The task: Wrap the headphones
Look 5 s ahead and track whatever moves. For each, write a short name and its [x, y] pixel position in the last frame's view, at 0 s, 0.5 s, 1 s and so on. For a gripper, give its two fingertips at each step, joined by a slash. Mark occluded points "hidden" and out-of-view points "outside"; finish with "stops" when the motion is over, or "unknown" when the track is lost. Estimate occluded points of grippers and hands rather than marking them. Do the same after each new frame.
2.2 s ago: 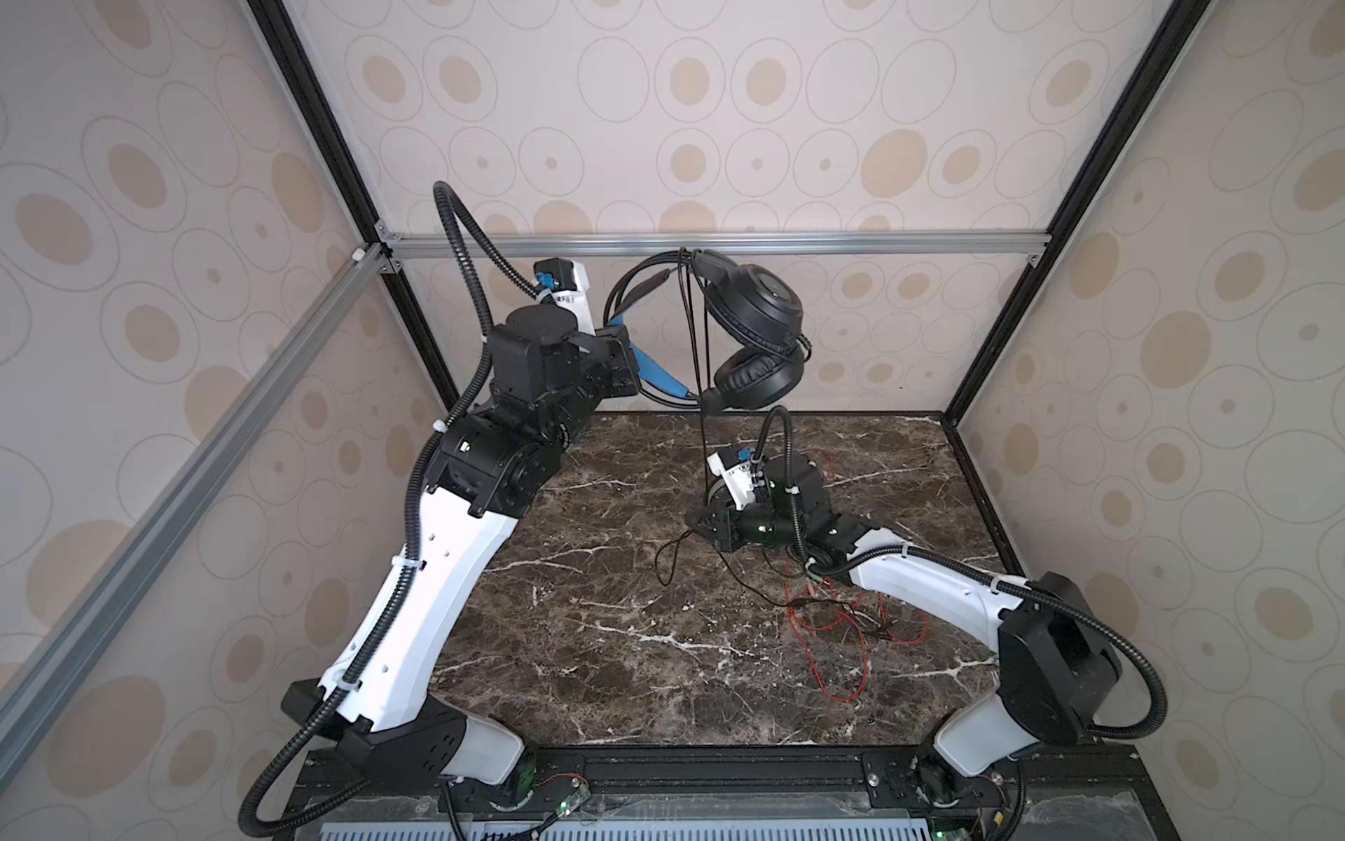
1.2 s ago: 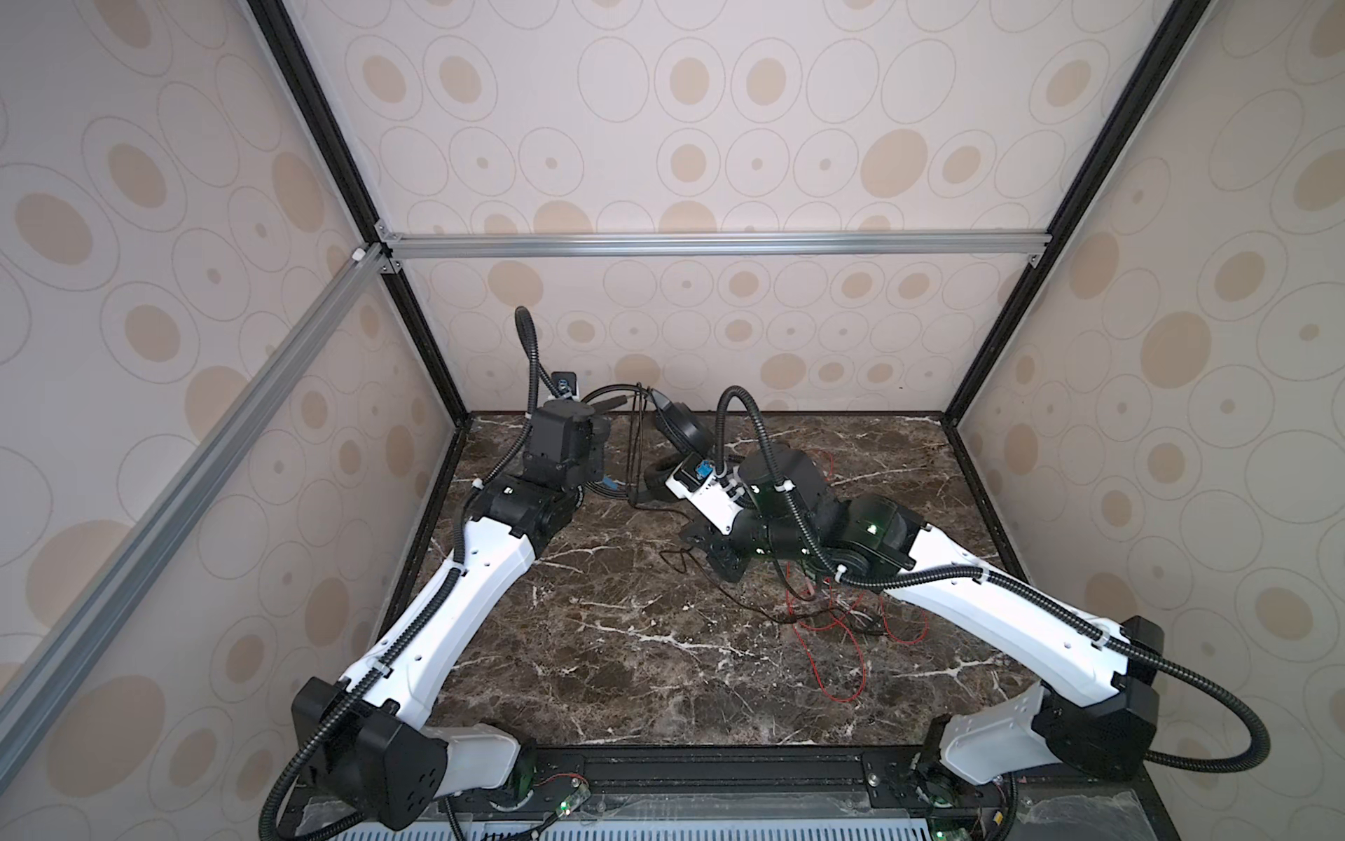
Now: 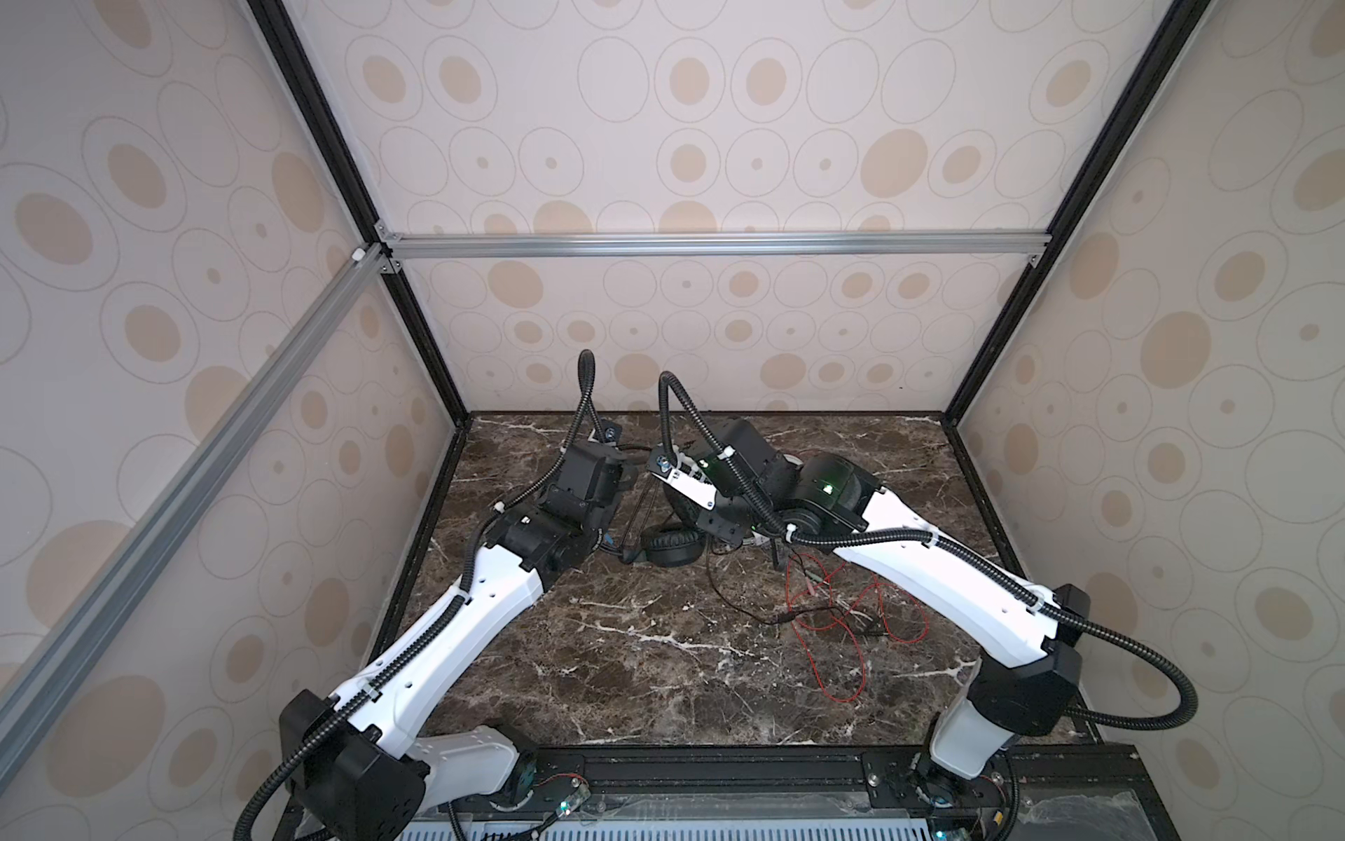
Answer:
black headphones with blue headband pad: [662, 507] [668, 515] [669, 517] [669, 516] [672, 522] [678, 542] [694, 549] [720, 510] [739, 469] [747, 455] [755, 442]
left gripper: [614, 526]/[603, 532] [616, 526]/[605, 534] [615, 526]/[604, 534] [614, 523]/[603, 531] [614, 523]/[604, 531] [617, 527]/[607, 536] [628, 518]/[618, 527] [648, 472]/[638, 483] [663, 428]/[653, 440] [671, 415]/[660, 427] [675, 404]/[665, 416]
right gripper: [700, 526]/[704, 532] [710, 532]/[714, 538] [700, 526]/[704, 532] [698, 517]/[702, 524] [709, 504]/[713, 511] [727, 480]/[731, 487] [760, 463]/[764, 470] [776, 481]/[780, 487] [786, 515]/[790, 521] [780, 516]/[784, 522] [764, 515]/[768, 521]

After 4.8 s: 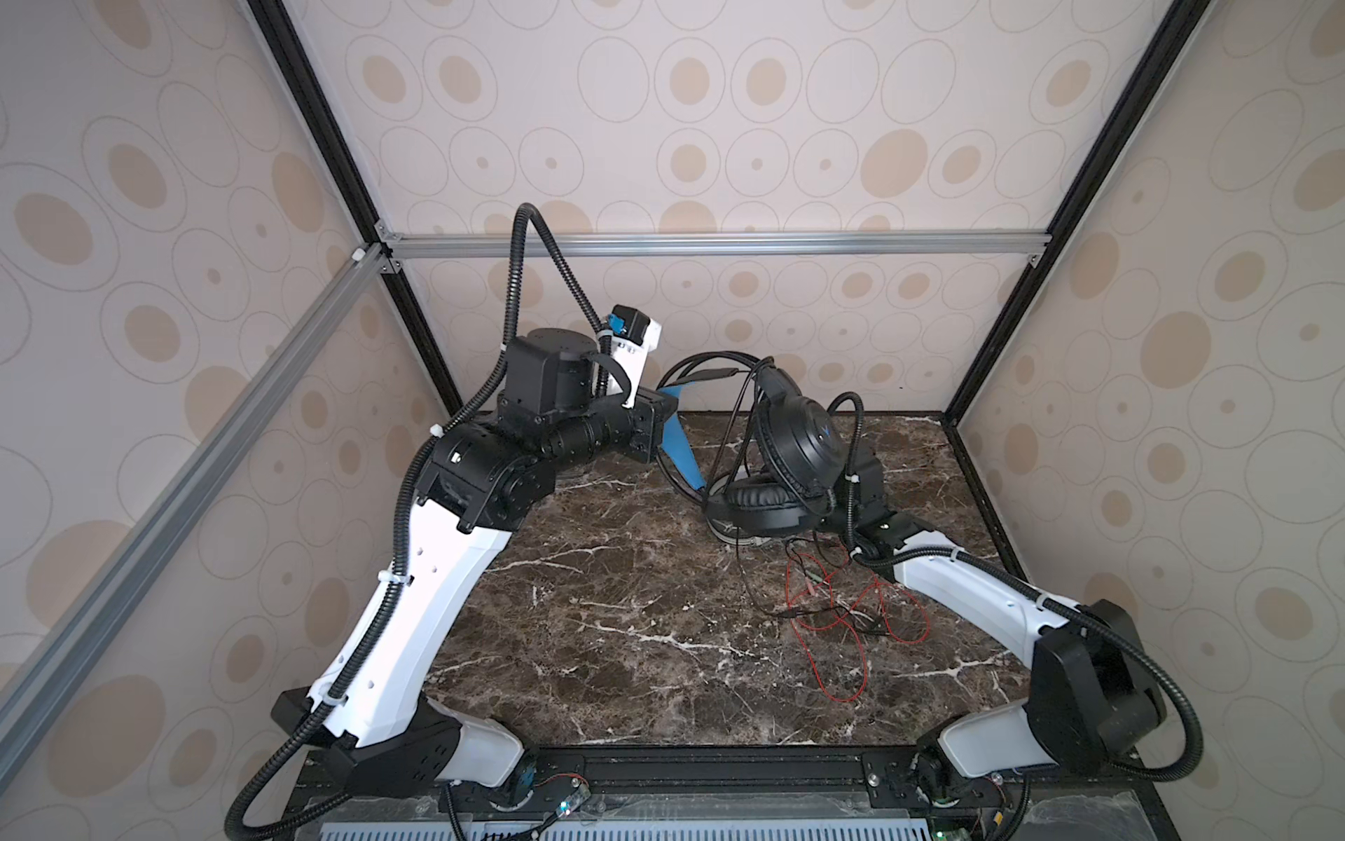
black headphones with blue headband pad: [752, 448] [758, 434] [742, 399] [714, 373] [683, 378] [662, 417] [662, 479] [677, 514] [687, 527] [697, 536] [720, 498]
left gripper: [675, 408]/[664, 420] [676, 397]/[666, 410] [659, 388]/[649, 399] [637, 385]/[626, 395] [620, 400]/[610, 410] [611, 437]/[600, 446] [612, 489]/[602, 498] [623, 515]/[613, 523] [627, 513]/[617, 521] [632, 507]/[621, 516] [646, 454]/[635, 467]
right gripper: [769, 513]/[773, 519] [755, 518]/[759, 525] [744, 539]/[748, 546] [733, 573]/[737, 579] [721, 597]/[726, 604] [709, 589]/[713, 595] [705, 543]/[710, 549] [716, 509]/[720, 515] [735, 494]/[739, 501] [753, 481]/[758, 488] [770, 483]/[774, 489]

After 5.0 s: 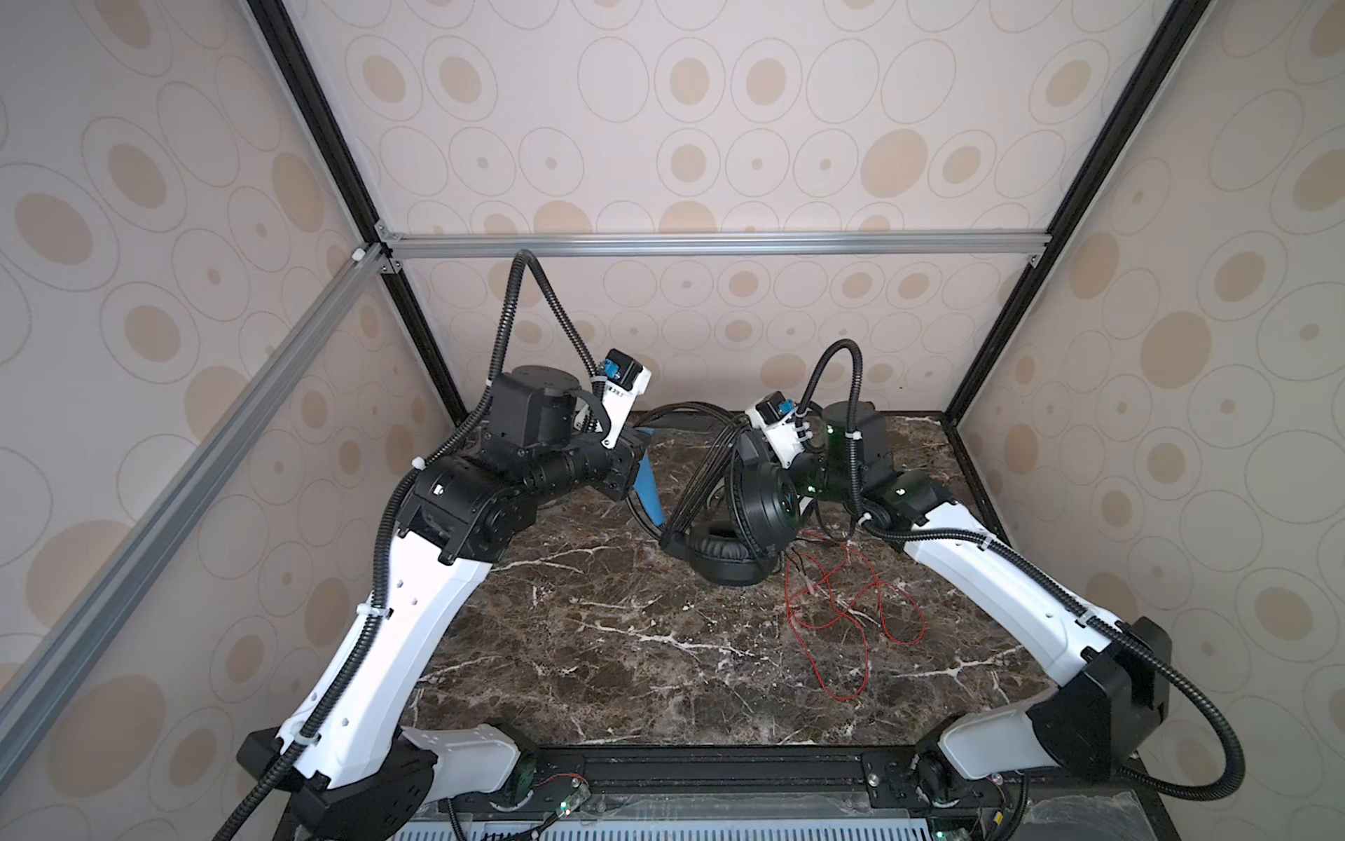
black headphones with blue headband pad: [719, 500] [731, 467] [740, 450] [745, 435] [749, 425] [751, 421] [752, 415] [751, 406] [748, 393] [719, 370] [693, 376]
left gripper: [645, 456]/[635, 469] [653, 422]/[643, 434] [658, 404]/[647, 416] [665, 390]/[654, 403] [669, 381]/[659, 393] [671, 378]/[661, 390] [672, 374]/[662, 387] [670, 371]/[659, 384] [664, 370]/[654, 383] [647, 381]/[636, 392] [634, 406]/[624, 416]
right gripper: [769, 481]/[773, 488] [777, 505]/[781, 511] [778, 519]/[782, 526] [764, 530]/[768, 537] [750, 533]/[754, 540] [742, 529]/[746, 535] [742, 530]/[746, 536] [743, 535]/[748, 541] [746, 540]/[750, 547] [734, 567]/[738, 573] [720, 581]/[724, 587]

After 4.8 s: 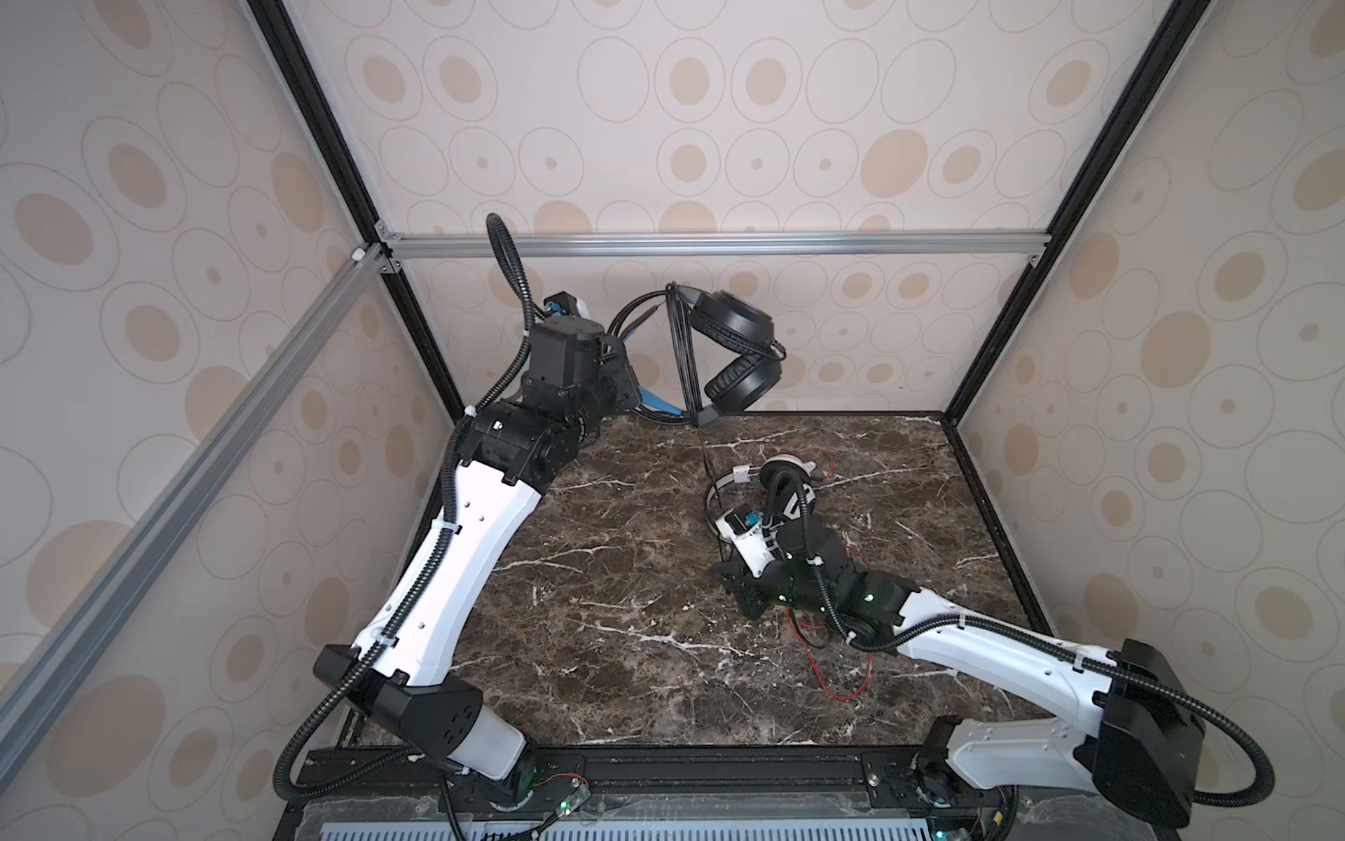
black headphones with blue headband pad: [702, 355] [679, 406] [670, 496] [681, 530] [690, 544] [693, 550] [696, 555] [698, 560] [698, 563] stops
left gripper: [637, 387]/[626, 397] [631, 435]/[620, 444] [624, 507]/[614, 515] [625, 529]/[614, 538] [629, 535]/[618, 543] [632, 537]/[621, 545] stops
right gripper: [727, 582]/[731, 589] [708, 578]/[712, 584] [725, 524]/[729, 530] [718, 504]/[722, 511] [719, 496]/[724, 502] [724, 497]/[728, 503] [732, 505]/[737, 511] [740, 512]/[744, 518] stops

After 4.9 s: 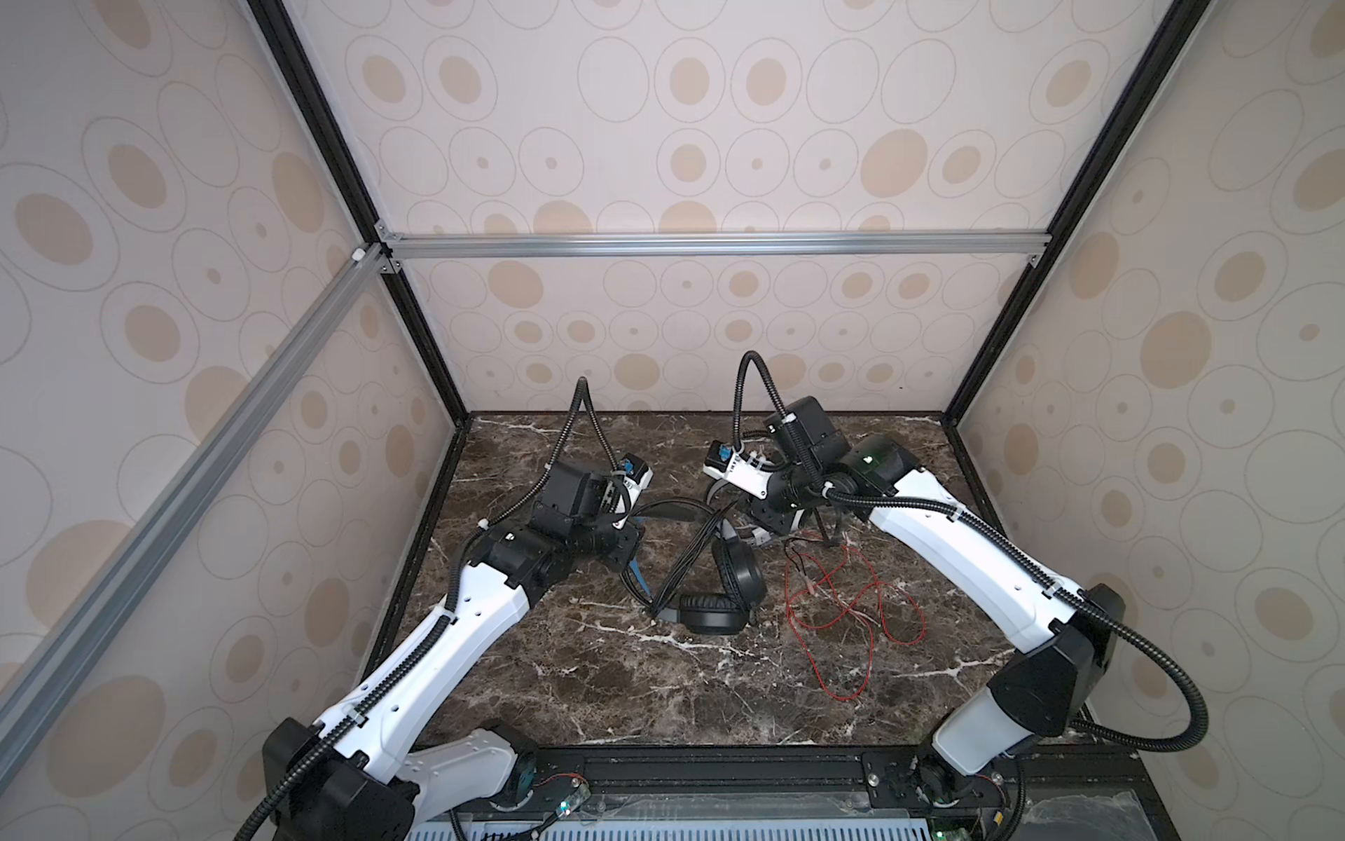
black headphones with blue headband pad: [696, 570] [694, 571] [692, 574] [691, 578] [695, 584] [694, 583] [664, 555] [642, 512] [632, 491] stops
left gripper: [637, 545]/[626, 553] [635, 548]/[625, 556] [635, 549]/[624, 557] [635, 551]/[624, 559] [639, 551]/[628, 559] [635, 553]/[624, 561] [605, 543]/[595, 550] [589, 507]/[579, 513] [584, 488]/[574, 495] stops
right gripper: [746, 513]/[750, 519] [742, 519]/[746, 525] [736, 520]/[740, 526] [737, 521]/[744, 530] [745, 521]/[760, 540] [768, 525]/[782, 546] [773, 506]/[788, 533] stops

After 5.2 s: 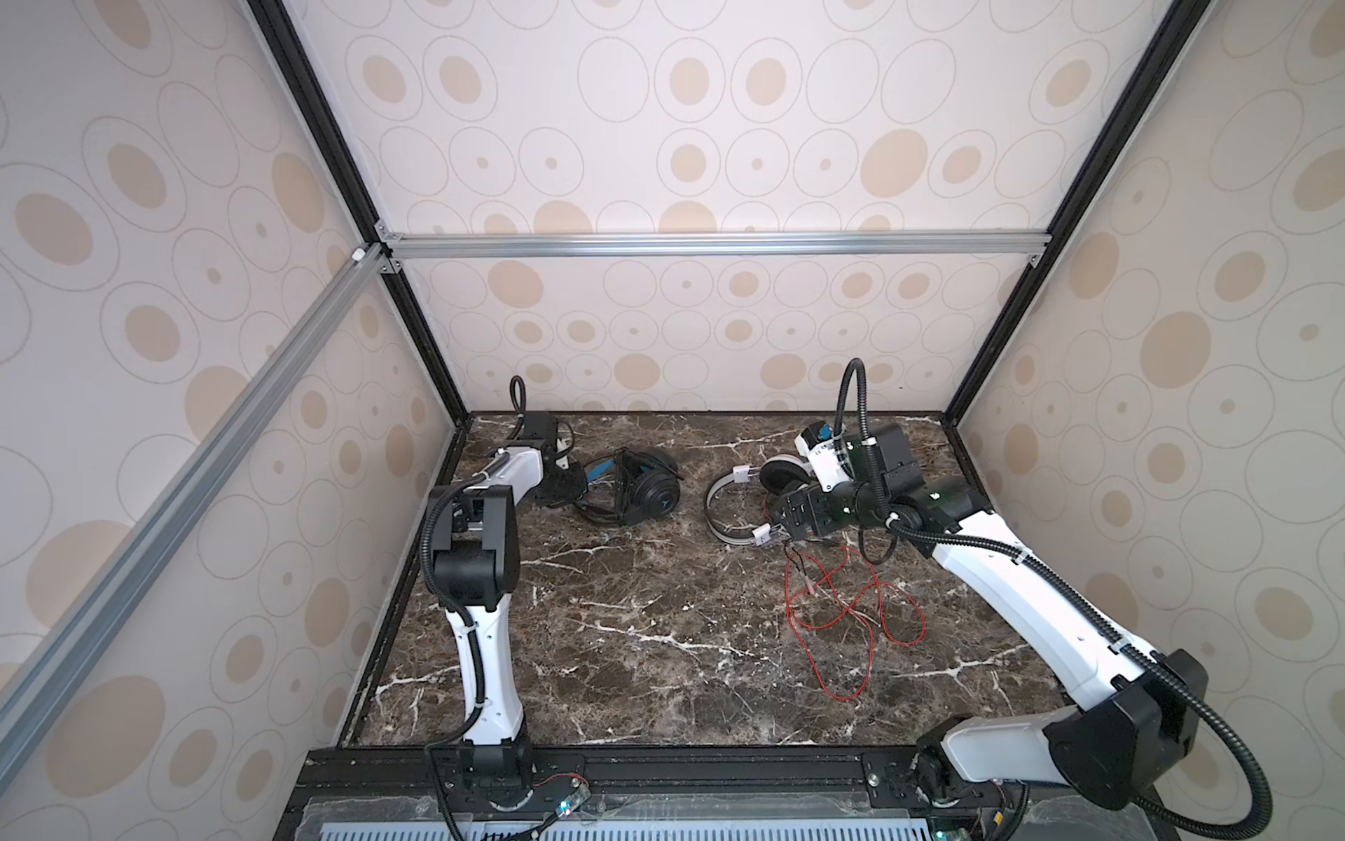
white headphones with red cable: [763, 500] [763, 500] [763, 500] [763, 500] [763, 500] [763, 500] [767, 500] [776, 503] [777, 516] [762, 546] [731, 594]
left gripper: [586, 477]/[576, 500] [588, 450]/[584, 477] [677, 486]/[677, 519] [727, 513]/[727, 547] [745, 514]/[744, 543] [754, 511]/[752, 534] [748, 519]/[746, 528] [746, 521]/[744, 529] [737, 521]/[733, 530] [712, 540]/[708, 548] [673, 589]/[669, 598]

